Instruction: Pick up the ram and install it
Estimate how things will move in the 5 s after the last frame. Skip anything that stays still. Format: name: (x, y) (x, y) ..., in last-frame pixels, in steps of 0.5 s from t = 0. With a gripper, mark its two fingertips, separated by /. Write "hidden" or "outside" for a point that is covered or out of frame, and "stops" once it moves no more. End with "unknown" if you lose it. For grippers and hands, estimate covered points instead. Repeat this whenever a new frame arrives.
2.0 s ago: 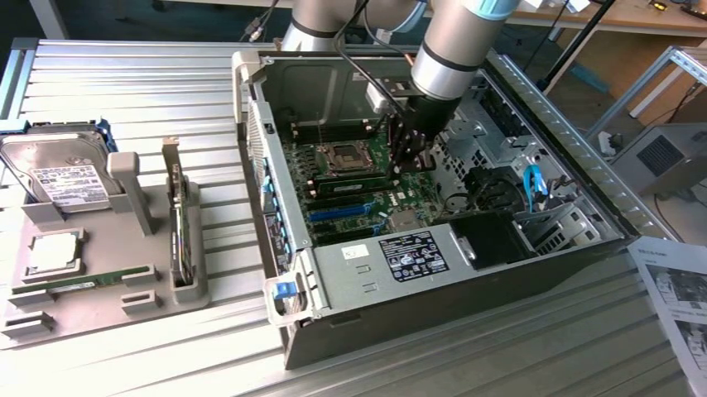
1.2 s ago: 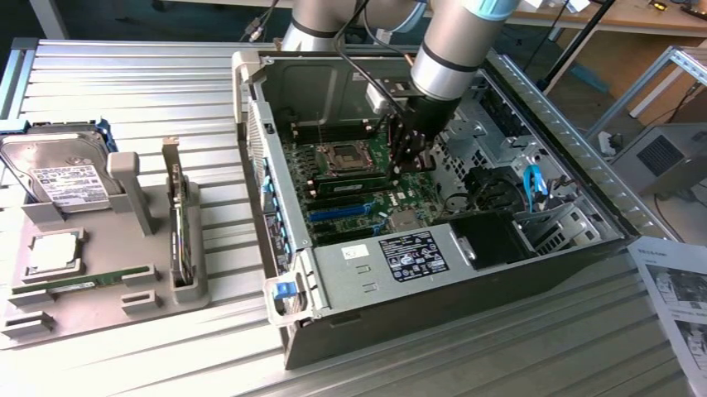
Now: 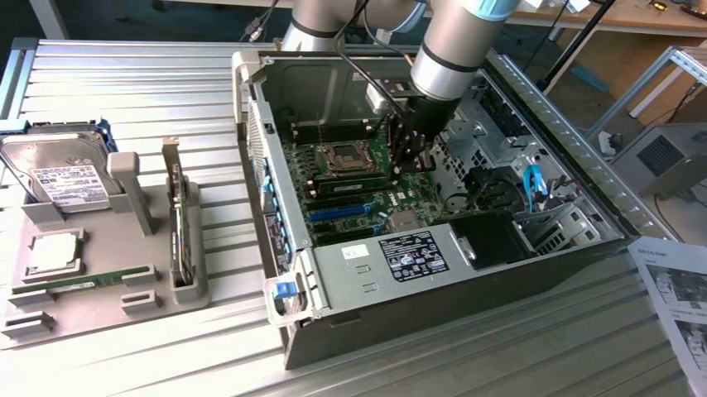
gripper: (392, 177)/(393, 177) (393, 175)/(393, 175) (394, 173)/(394, 174) (395, 172)/(395, 172) (395, 170)/(395, 171) (395, 170)/(395, 171) (390, 171)/(390, 171) (384, 172)/(385, 172) (378, 173)/(378, 173) (370, 174)/(370, 175) (366, 175)/(366, 176)

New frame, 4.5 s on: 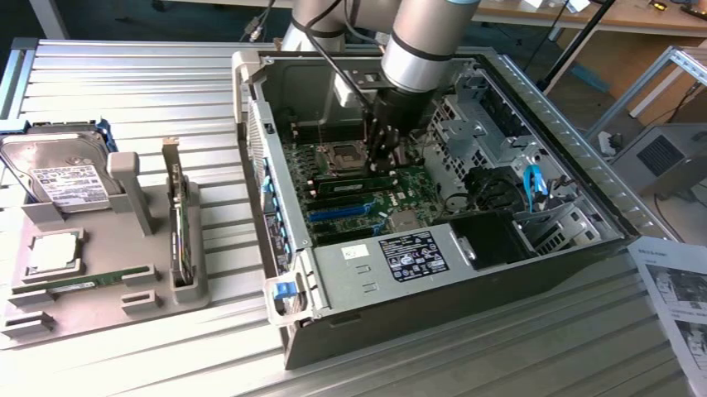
gripper: (370, 174)/(370, 175) (366, 175)/(366, 176) (361, 176)/(361, 177) (356, 177)/(356, 178) stops

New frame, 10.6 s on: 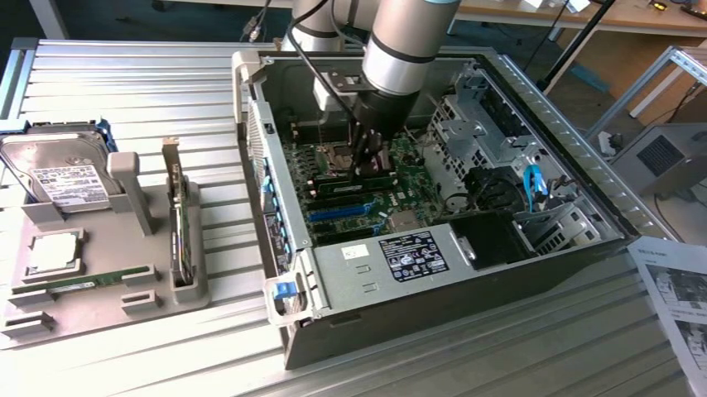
gripper: (356, 178)/(356, 179) (348, 180)/(348, 180) (340, 181)/(340, 181) (335, 181)/(336, 182) (331, 182)/(331, 182) stops

